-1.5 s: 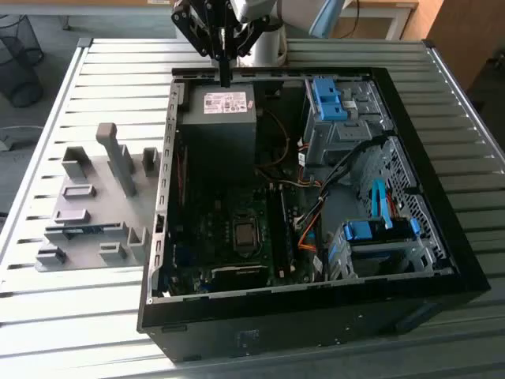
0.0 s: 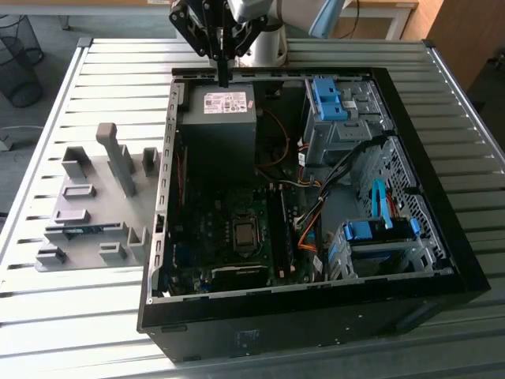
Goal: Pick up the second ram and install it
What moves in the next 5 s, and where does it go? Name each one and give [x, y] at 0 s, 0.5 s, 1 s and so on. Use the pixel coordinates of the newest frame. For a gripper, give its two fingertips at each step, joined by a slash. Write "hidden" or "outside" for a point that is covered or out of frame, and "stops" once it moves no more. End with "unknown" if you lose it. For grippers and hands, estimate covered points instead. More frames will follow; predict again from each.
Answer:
black two-finger gripper: [221, 86]/[226, 86] [220, 86]/[225, 86] [219, 87]/[224, 87] [218, 87]/[223, 87] [217, 87]/[223, 87] [216, 87]/[221, 87] [215, 87]/[220, 87] [214, 87]/[219, 87] [213, 87]/[218, 87] [210, 87]/[215, 87] [208, 88]/[213, 88]

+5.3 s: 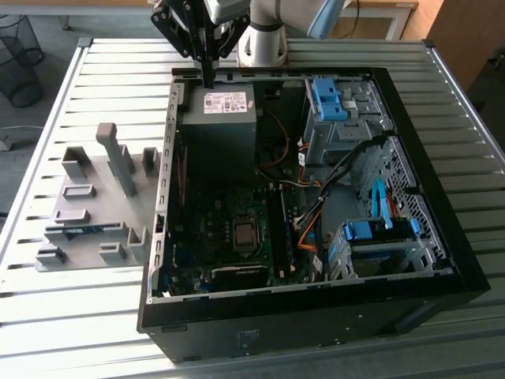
black two-finger gripper: [206, 88]/[211, 88] [204, 88]/[209, 88] [203, 88]/[207, 88] [201, 88]/[206, 88] [200, 88]/[205, 88] [198, 88]/[203, 88] [196, 89]/[201, 89] [194, 89]/[199, 89] [191, 89]/[196, 89] [189, 89]/[194, 89] [186, 89]/[191, 89]

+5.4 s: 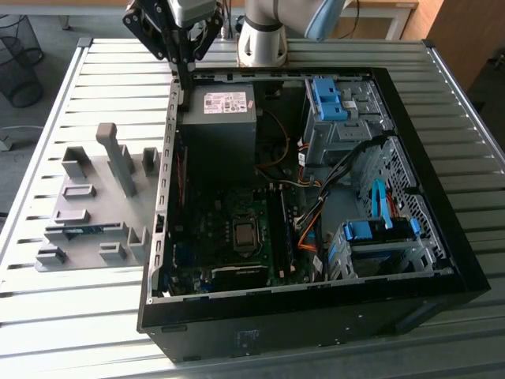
black two-finger gripper: [183, 89]/[189, 89] [178, 90]/[184, 90] [173, 90]/[179, 90] [168, 91]/[174, 91] [165, 91]/[170, 91] [162, 91]/[167, 92] [159, 92]/[164, 92] [156, 92]/[162, 92] [153, 92]/[159, 92] [151, 92]/[156, 93] [148, 92]/[153, 93]

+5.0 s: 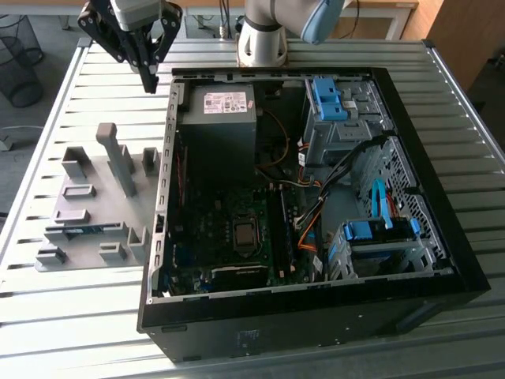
black two-finger gripper: [148, 92]/[153, 93] [145, 92]/[150, 93] [142, 92]/[148, 93] [140, 93]/[146, 94] [138, 93]/[143, 94] [135, 93]/[141, 94] [133, 94]/[138, 94] [131, 94]/[135, 95] [128, 94]/[133, 95] [126, 95]/[131, 96] [124, 95]/[129, 96]

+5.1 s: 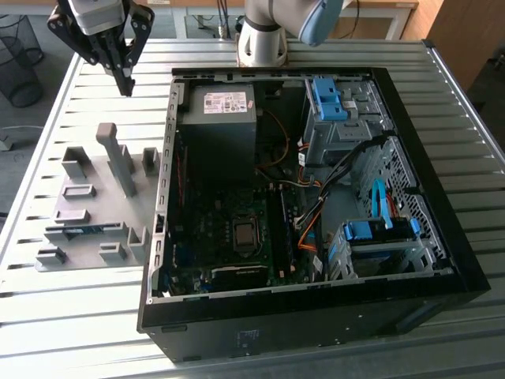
black two-finger gripper: [123, 95]/[129, 96] [120, 95]/[125, 96] [116, 96]/[121, 97] [111, 96]/[116, 97] [105, 97]/[111, 98] [100, 97]/[105, 98] [95, 99]/[100, 99] [91, 103]/[96, 103] [86, 109]/[92, 110] [79, 114]/[85, 115] [70, 117]/[77, 118]

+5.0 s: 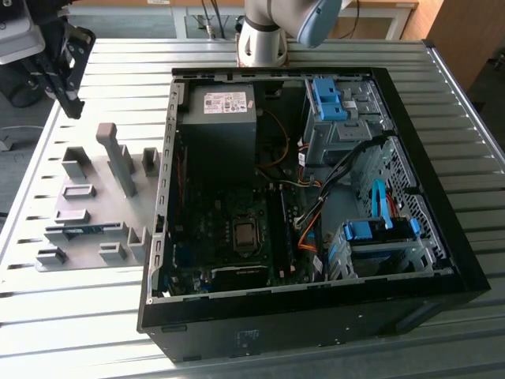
black two-finger gripper: [70, 117]/[77, 118] [64, 121]/[70, 122] [57, 125]/[64, 126] [50, 129]/[57, 130] [43, 135]/[49, 136] stops

